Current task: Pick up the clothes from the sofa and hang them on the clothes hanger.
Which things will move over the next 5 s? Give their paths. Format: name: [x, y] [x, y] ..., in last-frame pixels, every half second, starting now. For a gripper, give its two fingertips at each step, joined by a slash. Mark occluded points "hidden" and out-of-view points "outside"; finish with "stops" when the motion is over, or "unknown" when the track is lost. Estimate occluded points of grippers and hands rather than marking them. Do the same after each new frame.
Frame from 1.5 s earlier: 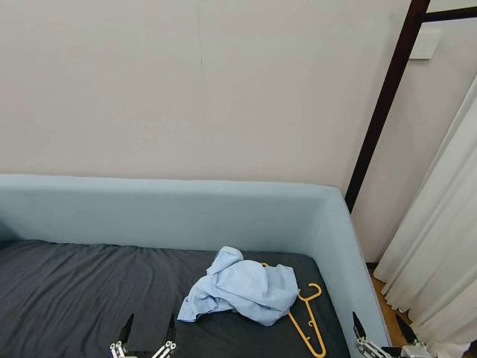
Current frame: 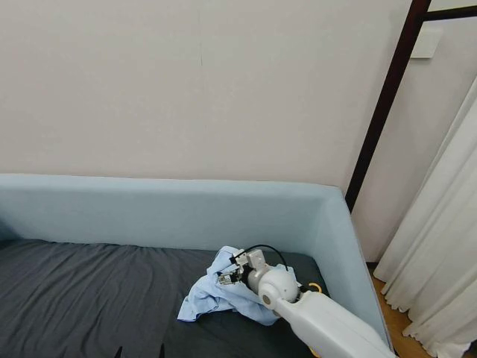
light blue shirt: [240, 288] [240, 288] [240, 288] [238, 283] [231, 272] [224, 248] [186, 240] [203, 307] [231, 307] [236, 314] [236, 314]
robot's left gripper: [122, 350]/[161, 347] [113, 355]/[153, 349] [112, 357]/[152, 351] [107, 357]/[148, 350] [107, 351]/[147, 343] [105, 344]/[144, 334] [95, 347]/[135, 333] [103, 349]/[142, 335] [113, 341]/[150, 330] [114, 337]/[151, 328] [112, 347]/[150, 337]
robot's right gripper: [242, 262]/[220, 272] [223, 270]/[202, 281] [223, 273]/[212, 277] [214, 278]/[214, 278] [224, 258]/[224, 258] [218, 194]/[218, 194] [171, 167]/[171, 167] [256, 265]/[256, 265] [300, 283]/[300, 283] [318, 286]/[310, 297] [296, 273]/[272, 280]

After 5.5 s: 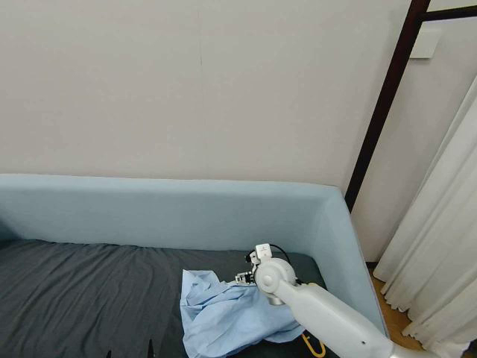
light blue shirt: [236, 314] [236, 314] [236, 314] [236, 314] [236, 314] [236, 315] [235, 315] [233, 315] [226, 312] [218, 294] [207, 261]
robot's left gripper: [111, 354]/[148, 343] [107, 354]/[144, 343] [102, 354]/[140, 342] [102, 355]/[139, 342] [101, 354]/[139, 342] [100, 355]/[138, 341] [98, 355]/[136, 341] [96, 355]/[134, 341] [95, 351]/[133, 337] [95, 343]/[132, 330] [91, 335]/[129, 321]
robot's right gripper: [264, 272]/[240, 276] [237, 271]/[213, 276] [238, 277]/[215, 283] [241, 277]/[219, 282] [245, 281]/[223, 288] [248, 279]/[227, 285] [239, 295]/[229, 299] [231, 297]/[231, 297] [214, 275]/[214, 275] [220, 222]/[220, 222] [196, 152]/[196, 152]

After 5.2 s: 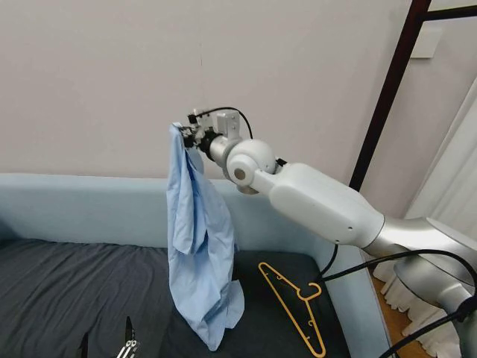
light blue shirt: [202, 248] [197, 277] [194, 300] [194, 301] [195, 301] [195, 301] [197, 302] [198, 303] [199, 304] [199, 304] [201, 300]
robot's left gripper: [87, 336]/[126, 320] [90, 343]/[128, 326] [100, 325]/[138, 315] [122, 269]/[151, 272] [147, 250]/[166, 266] [192, 244]/[198, 266] [207, 258]/[212, 280] [201, 279]/[205, 302] [206, 284]/[209, 302] [209, 288]/[210, 293] [203, 271]/[203, 271]
robot's right gripper: [180, 126]/[179, 126] [191, 176]/[191, 176] [241, 284]/[241, 284] [244, 299]/[244, 299] [244, 303]/[244, 304] [253, 303]/[253, 303] [257, 307]/[256, 308] [257, 314]/[257, 314] [256, 309]/[256, 310] [255, 309]/[255, 309] [262, 297]/[262, 297]

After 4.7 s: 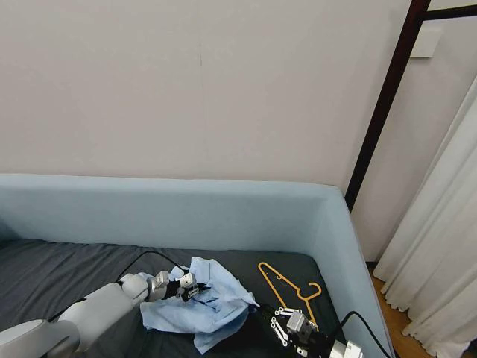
light blue shirt: [199, 304] [203, 298] [215, 255] [212, 215] [209, 213] [213, 229] [216, 270] [218, 295] [217, 303] [217, 306] [219, 308]
robot's left gripper: [209, 287]/[209, 287] [200, 253]/[200, 253] [186, 186]/[186, 186] [163, 139]/[163, 139] [158, 150]/[158, 150] [153, 155]/[153, 155] [153, 187]/[153, 187] [173, 233]/[173, 233] [175, 236]/[175, 236] [182, 242]/[182, 242] [180, 255]/[180, 255]
robot's right gripper: [257, 305]/[257, 305] [269, 286]/[269, 286] [281, 217]/[281, 217] [277, 146]/[277, 146] [274, 150]/[273, 150] [293, 165]/[293, 165] [282, 198]/[282, 198] [264, 253]/[264, 253] [276, 258]/[267, 263] [312, 280]/[290, 285] [315, 301]/[293, 306]

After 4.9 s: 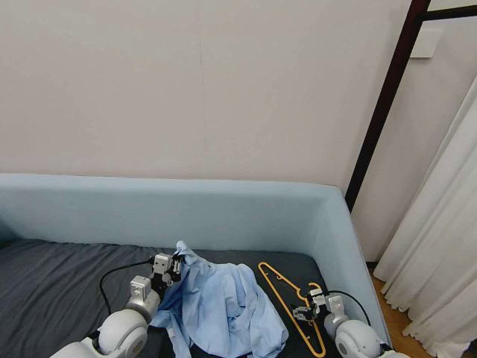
light blue shirt: [218, 307] [221, 310] [223, 311] [222, 311] [220, 309] [216, 307] [214, 307] [211, 307] [209, 307] [206, 305] [204, 303]
orange plastic clothes hanger: [296, 306] [296, 306] [296, 306] [296, 306] [305, 287] [279, 282] [260, 281] [241, 280] [223, 279] [213, 278] [209, 275]
robot's left gripper: [183, 250]/[183, 250] [177, 276]/[177, 276] [177, 280]/[177, 280] [176, 279]/[176, 279] [176, 268]/[176, 268] [175, 255]/[175, 255] [175, 255]/[175, 255] [179, 263]/[179, 263] [190, 264]/[190, 264] [195, 266]/[195, 266] [204, 269]/[204, 269]
robot's right gripper: [316, 297]/[294, 302] [312, 303]/[294, 305] [314, 307]/[304, 307] [309, 310]/[308, 310] [320, 288]/[319, 288] [302, 281]/[301, 282] [264, 298]/[263, 300] [257, 284]/[256, 285] [242, 276]/[241, 277] [232, 274]/[231, 275] [227, 275]/[226, 276]

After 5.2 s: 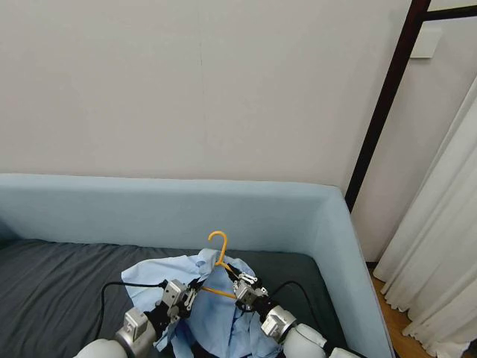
light blue shirt: [203, 302] [209, 293] [211, 293] [212, 293] [214, 295] [215, 296] [215, 295] [216, 296] [214, 297] [210, 300] [202, 305]
orange plastic clothes hanger: [209, 273] [218, 258] [218, 255] [218, 251] [221, 251] [227, 254] [230, 252] [230, 253] [227, 255] [216, 260] [196, 265]
robot's left gripper: [204, 279]/[204, 279] [186, 283]/[197, 293] [182, 245]/[204, 271] [165, 230]/[180, 257] [183, 242]/[195, 265] [203, 228]/[210, 252] [217, 235]/[219, 259] [220, 248]/[220, 259] [217, 253]/[217, 255] [205, 260]/[205, 262] [179, 264]/[180, 265]
robot's right gripper: [229, 266]/[228, 268] [241, 253]/[240, 254] [257, 252]/[257, 253] [239, 243]/[238, 244] [246, 247]/[245, 248] [250, 248]/[249, 249] [254, 245]/[254, 246] [255, 247]/[254, 248] [252, 245]/[251, 246] [252, 249]/[245, 258] [272, 260]/[252, 282]

